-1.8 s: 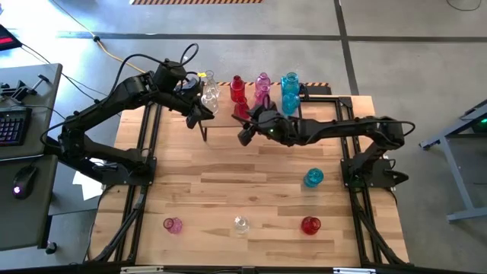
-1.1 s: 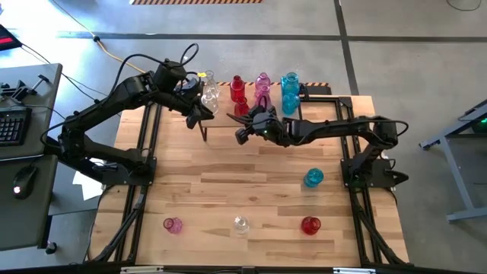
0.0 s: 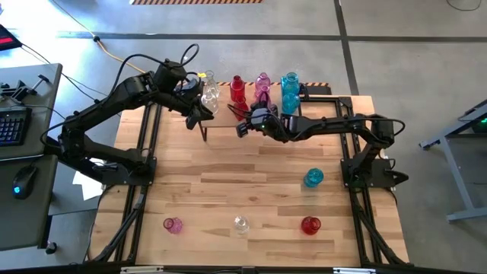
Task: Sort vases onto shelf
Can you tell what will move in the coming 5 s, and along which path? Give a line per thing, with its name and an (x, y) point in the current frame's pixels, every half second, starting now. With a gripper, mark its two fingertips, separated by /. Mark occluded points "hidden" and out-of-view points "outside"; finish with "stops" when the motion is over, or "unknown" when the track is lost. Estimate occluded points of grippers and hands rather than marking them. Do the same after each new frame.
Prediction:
robot's left gripper: (212, 114)/(214, 117) (212, 114)/(214, 117) (212, 114)/(214, 117) (212, 114)/(214, 117) (212, 114)/(214, 117) (211, 116)/(212, 119) (208, 125)/(210, 128) (210, 142)/(211, 145) (213, 148)/(214, 152) stops
robot's right gripper: (243, 113)/(244, 113) (240, 115)/(241, 115) (238, 114)/(239, 113) (238, 110)/(238, 110) (237, 109)/(238, 109) (235, 109)/(236, 108) (238, 113)/(238, 113) (252, 118)/(252, 118) (276, 133)/(276, 132) (305, 154)/(308, 150) (318, 163)/(321, 159)

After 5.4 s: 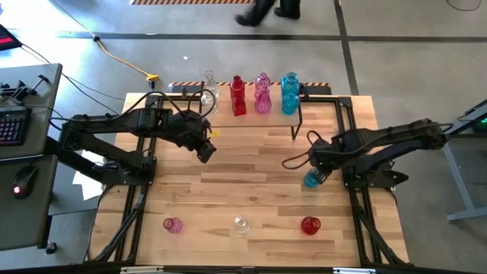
teal glass vase: (314, 178) (314, 178) (313, 178) (313, 178) (312, 178) (307, 170) (301, 153) (294, 133) (289, 118) stops
robot's right gripper: (321, 169)/(324, 166) (318, 172)/(322, 169) (316, 172)/(320, 169) (317, 172)/(318, 170) (318, 173)/(318, 173) (314, 165)/(314, 165) (308, 144)/(308, 144) (302, 120)/(302, 120) (297, 112)/(297, 112) stops

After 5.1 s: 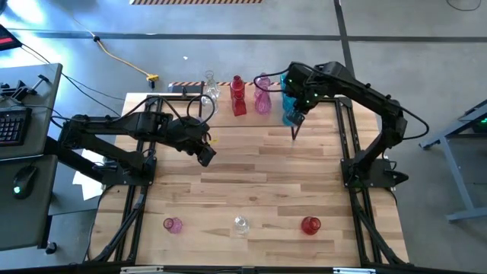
robot's left gripper: (213, 150)/(216, 153) (213, 150)/(216, 153) (213, 150)/(216, 153) (213, 150)/(216, 153) (213, 150)/(216, 153) (213, 150)/(216, 153) (213, 150)/(216, 153) (213, 150)/(216, 153) (213, 150)/(216, 153) (212, 157)/(215, 160) (198, 180)/(201, 183)
robot's right gripper: (298, 109)/(298, 109) (297, 107)/(297, 107) (296, 108)/(296, 108) (296, 108)/(296, 108) (295, 108)/(295, 107) (296, 108)/(296, 108) (296, 108)/(297, 106) (294, 106)/(296, 104) (295, 104)/(296, 102) (296, 106)/(297, 104) (293, 118)/(294, 116)

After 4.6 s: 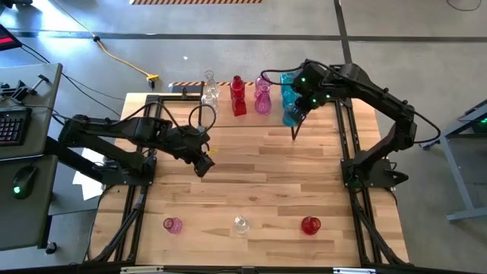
robot's left gripper: (212, 161)/(214, 164) (193, 183)/(196, 186) (177, 196)/(181, 200) (171, 209)/(175, 212) (162, 217)/(166, 220) (162, 218)/(167, 220) (162, 220)/(167, 222) (163, 220)/(168, 222) stops
robot's right gripper: (295, 107)/(297, 106) (292, 120)/(293, 118) (290, 127)/(291, 125) stops

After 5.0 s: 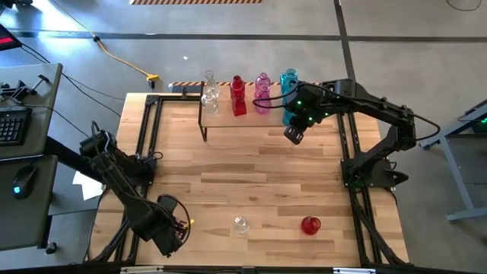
pink glass vase: (176, 226) (176, 218) (192, 195) (205, 176) (214, 165) (221, 156) (227, 147) (228, 146) (229, 145) (231, 144) (233, 143)
robot's left gripper: (166, 222)/(167, 222) (170, 214)/(170, 214) (181, 190)/(181, 190) (197, 170)/(197, 170) (207, 159)/(207, 159) (214, 150)/(214, 150) (220, 143)/(220, 143) (221, 141)/(221, 141) (222, 140)/(222, 140) stops
robot's right gripper: (289, 126)/(290, 124) (289, 126)/(290, 124) (287, 134)/(289, 132) (273, 146)/(274, 143) (247, 157)/(248, 150) (231, 152)/(232, 145) (224, 148)/(225, 141) stops

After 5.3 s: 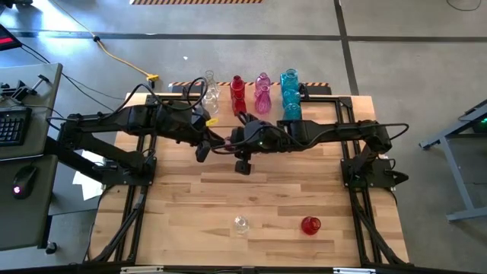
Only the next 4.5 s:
pink glass vase: (234, 142) (250, 141) (272, 131) (287, 124) (294, 123) (305, 119) (317, 117) (312, 125) (299, 132) (285, 136)
robot's left gripper: (224, 142)/(225, 144) (219, 141)/(219, 144) (214, 140)/(215, 143) (214, 130)/(215, 133) (214, 125)/(215, 129) (214, 125)/(216, 128) (214, 122)/(216, 125) stops
robot's right gripper: (225, 146)/(227, 140) (237, 140)/(238, 135) (258, 129)/(261, 123) (274, 118)/(277, 113) (280, 119)/(283, 113) (289, 116)/(292, 111) (305, 112)/(309, 107) (302, 120)/(304, 116) (288, 128)/(290, 124) (278, 130)/(280, 126)

